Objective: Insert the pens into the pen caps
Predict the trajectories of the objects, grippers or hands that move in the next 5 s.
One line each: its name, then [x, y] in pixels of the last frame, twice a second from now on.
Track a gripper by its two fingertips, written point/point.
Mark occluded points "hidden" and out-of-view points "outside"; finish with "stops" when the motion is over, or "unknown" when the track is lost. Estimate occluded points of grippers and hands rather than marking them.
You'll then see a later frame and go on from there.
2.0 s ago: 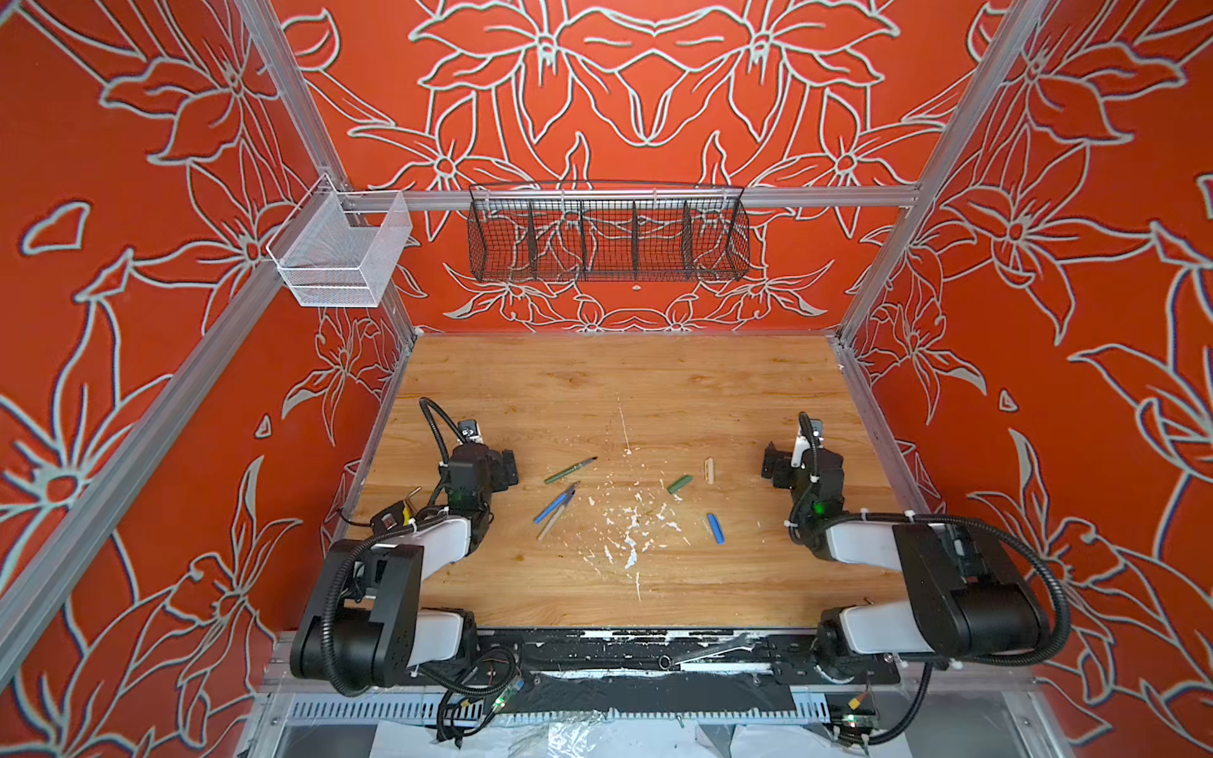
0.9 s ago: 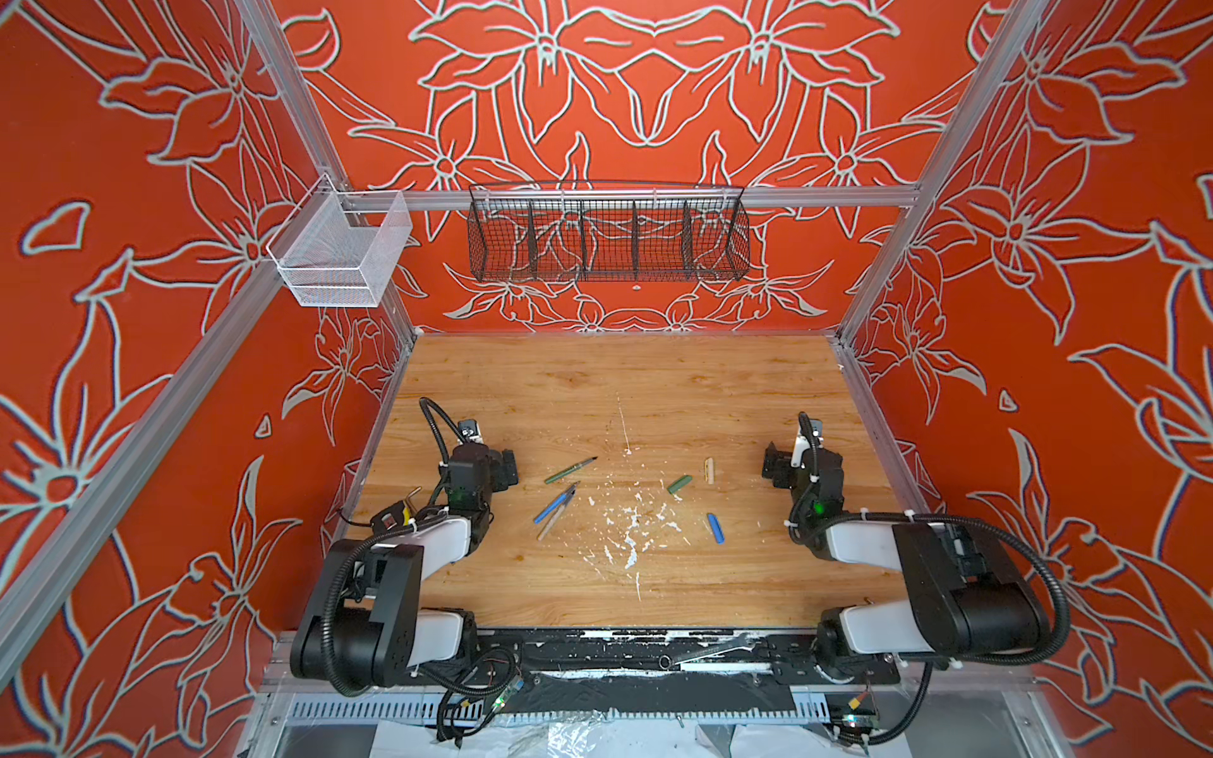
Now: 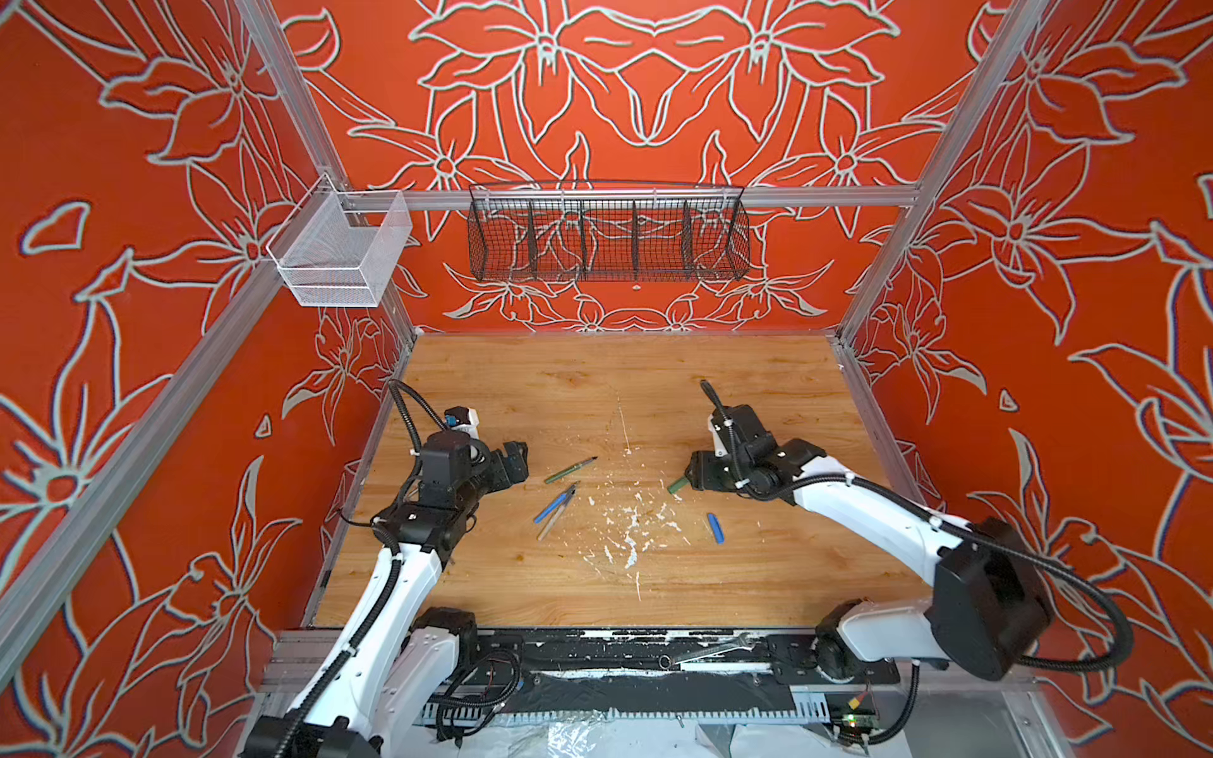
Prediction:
robot's left gripper: [482, 456]/[525, 448] [495, 465]/[536, 455] [495, 467]/[536, 457] [495, 466]/[536, 457] [504, 469]/[545, 462] [507, 473]/[548, 466] [510, 472]/[551, 466] [517, 475]/[558, 469] [525, 472]/[565, 468] [532, 464]/[573, 468] [538, 470]/[566, 476]
robot's right gripper: [686, 472]/[713, 475] [668, 494]/[694, 498] [653, 481]/[677, 483] [651, 471]/[672, 468] [667, 478]/[681, 476] [665, 477]/[674, 475] [664, 479]/[670, 478] [666, 480]/[672, 479] [667, 479]/[671, 478] [673, 468]/[677, 468] [682, 482]/[686, 481]

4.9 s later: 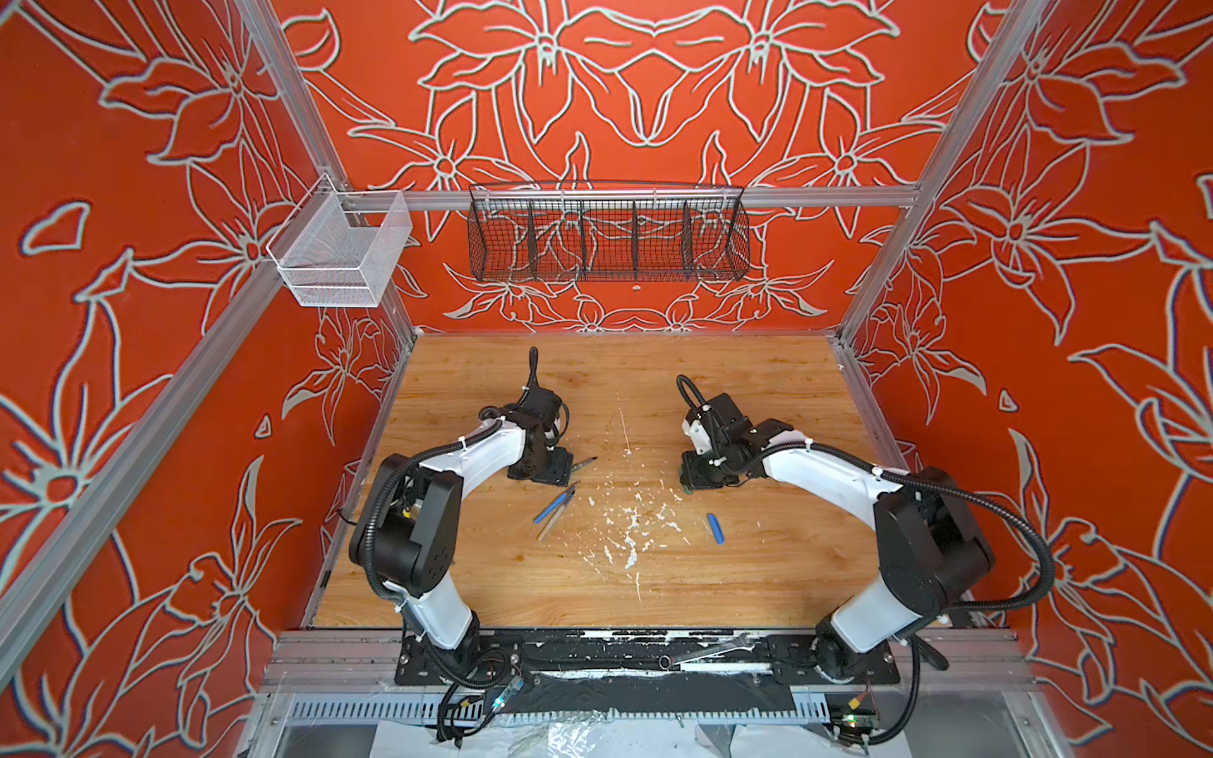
green pen: [570, 468] [570, 468] [569, 465] [567, 463] hidden hidden hidden [624, 432] stops
green pen cap: [688, 485] [684, 485] [682, 484] [682, 482] [682, 479] [681, 476] [680, 460] [695, 432] [705, 412] [699, 404] [682, 389]
robot's left gripper: [535, 471]/[567, 477] [541, 474]/[567, 482] [552, 475]/[562, 478] [558, 477]/[564, 480] [557, 478]/[566, 481] [561, 479]/[563, 480] [561, 476]/[562, 477] [602, 441]/[603, 441] [628, 458]/[629, 458] stops
robot's right gripper: [681, 480]/[685, 480] [680, 482]/[684, 482] [679, 480]/[683, 480] [679, 480]/[683, 480] [679, 478]/[683, 478] [677, 475]/[681, 475] [678, 471]/[682, 471] [689, 433]/[693, 433] [705, 418]/[708, 416] [696, 409]/[699, 408] [678, 395]/[681, 393]

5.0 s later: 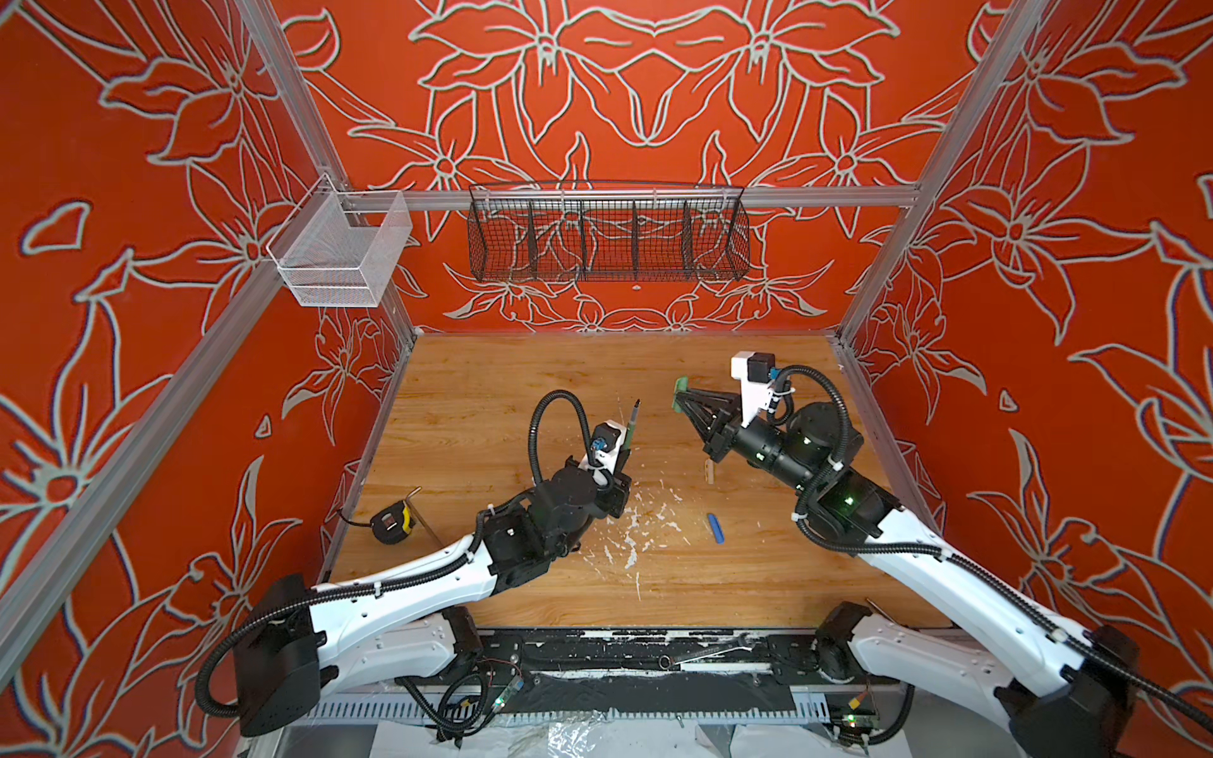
green pen cap: [680, 388] [644, 384] [640, 368] [636, 367] [629, 378] [627, 383] [626, 384] [622, 387] [617, 394] [624, 397] [638, 395]
robot's right gripper: [677, 394]/[679, 392] [642, 387]/[645, 384] [637, 370]/[640, 368] [631, 370]/[634, 368] [626, 380]/[628, 378] [623, 386]/[626, 384] [622, 390]/[625, 388] [618, 389]/[621, 387] [614, 397]/[617, 395] [609, 415]/[619, 407] [656, 419]/[670, 407]

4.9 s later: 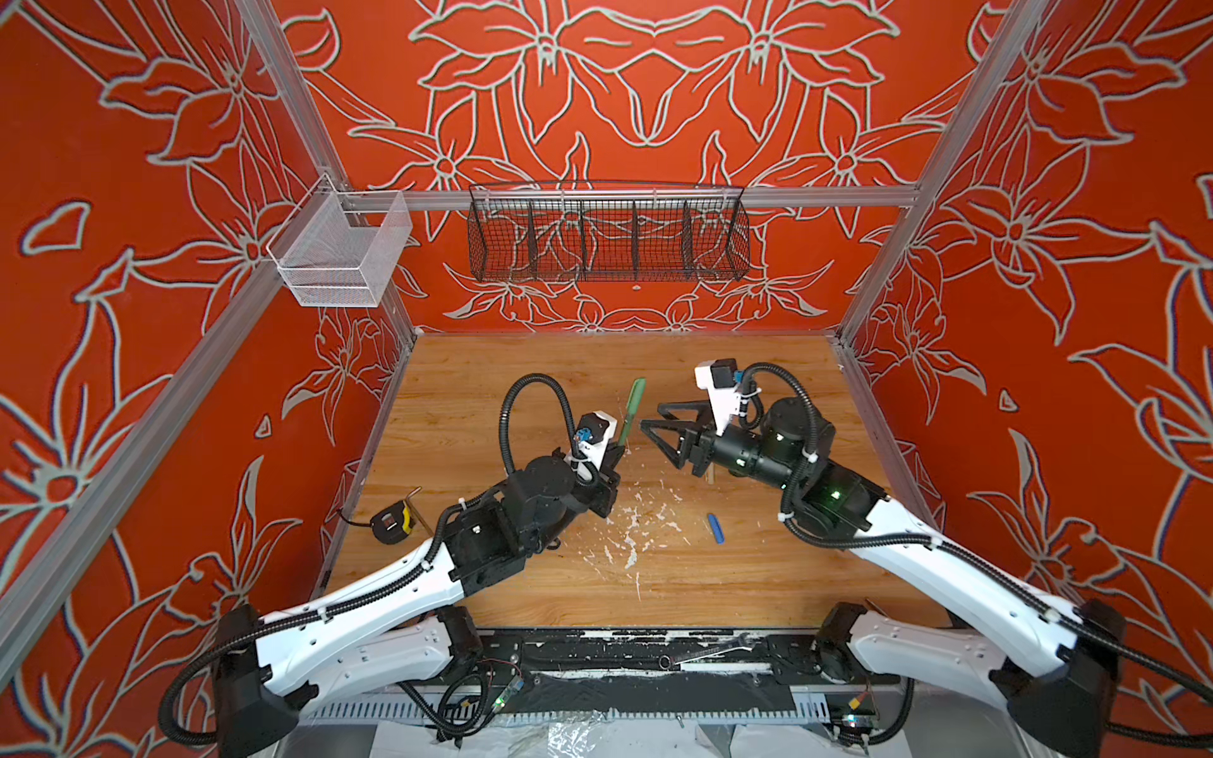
green pen: [627, 419] [630, 434] [636, 440] [641, 441] [645, 442] stops
green pen cap: [637, 392] [641, 407] [647, 414] [652, 416] [656, 417] [663, 416] [668, 416] [669, 414] [665, 412] [661, 413] [660, 421]
robot's left gripper: [620, 446]/[621, 446] [616, 465]/[617, 466] [622, 469]/[623, 469] [631, 471]/[632, 471] [633, 473]/[634, 473] [634, 463]/[642, 471] [638, 462]/[650, 475] [646, 472]/[652, 477] stops
robot's right gripper: [641, 421]/[656, 406] [656, 435]/[665, 424] [641, 442]/[647, 430] [639, 439]/[647, 428] [635, 434]/[642, 427] [638, 429]/[640, 428] [646, 430]/[648, 429] [646, 427]/[647, 426] [660, 429]/[672, 423] [673, 408]/[686, 406] [660, 405]/[672, 403]

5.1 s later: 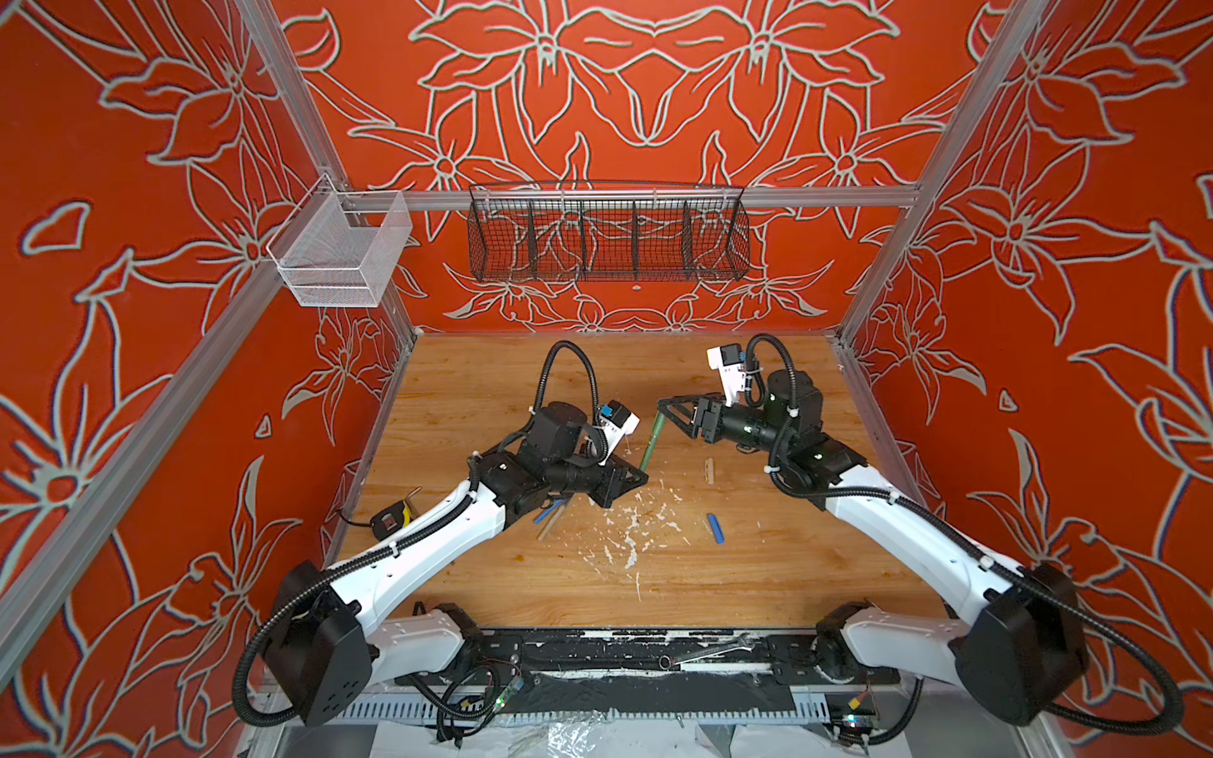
green pen: [650, 445] [651, 447] [653, 446] [659, 442] [663, 434] [663, 424] [663, 421] [668, 419] [660, 443] [650, 483] [658, 474]
green pen cap: [660, 421] [661, 423] [662, 422] [667, 420] [670, 413] [671, 404] [670, 400] [674, 398] [667, 422] [660, 457] [665, 449]
robot's left gripper: [645, 477]/[646, 477] [646, 477]/[647, 478] [646, 477]/[646, 478] [655, 466]/[656, 466] [658, 456]/[659, 457] [656, 446]/[656, 446] [658, 444]/[659, 444] [662, 438]/[662, 438] [651, 469]/[651, 470] [642, 451]/[654, 455] [648, 479]/[661, 484]
robot's right gripper: [658, 404]/[670, 401] [650, 401]/[661, 398] [653, 401]/[655, 401] [660, 396]/[662, 396] [666, 390]/[668, 391] [664, 385]/[667, 386] [660, 382]/[663, 383] [669, 377]/[672, 378] [659, 409]/[662, 410] [653, 433]/[656, 435] [658, 429]/[661, 431]

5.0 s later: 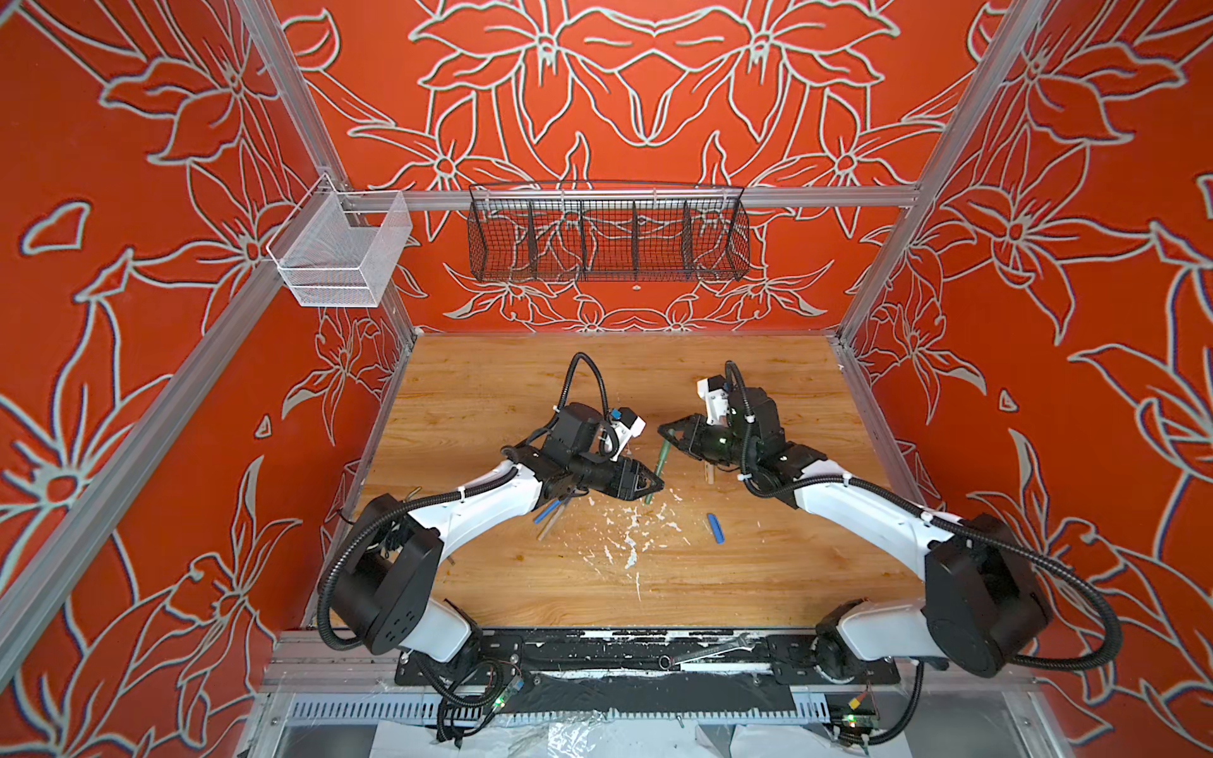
green pen: [658, 474] [660, 468] [664, 461] [669, 453] [671, 445] [649, 506] [661, 473] [662, 460] stops
green pen cap: [665, 449] [667, 445] [673, 438] [678, 430] [680, 424] [656, 480] [670, 449] [672, 438] stops
robot's left gripper: [648, 479]/[661, 484] [656, 489]/[665, 493] [661, 494]/[661, 494] [664, 477]/[665, 477] [665, 462]/[666, 462] [651, 400]/[651, 400] [640, 448]/[653, 455] [652, 487]/[661, 493] stops
robot's right gripper: [658, 429]/[661, 431] [662, 426]/[664, 427] [665, 424]/[667, 425] [675, 415]/[677, 417] [675, 404]/[678, 406] [650, 445]/[653, 446] [672, 425]/[674, 427] [666, 417]/[668, 419] [669, 416]/[673, 418] [685, 405]/[701, 411] [673, 423]/[690, 428]

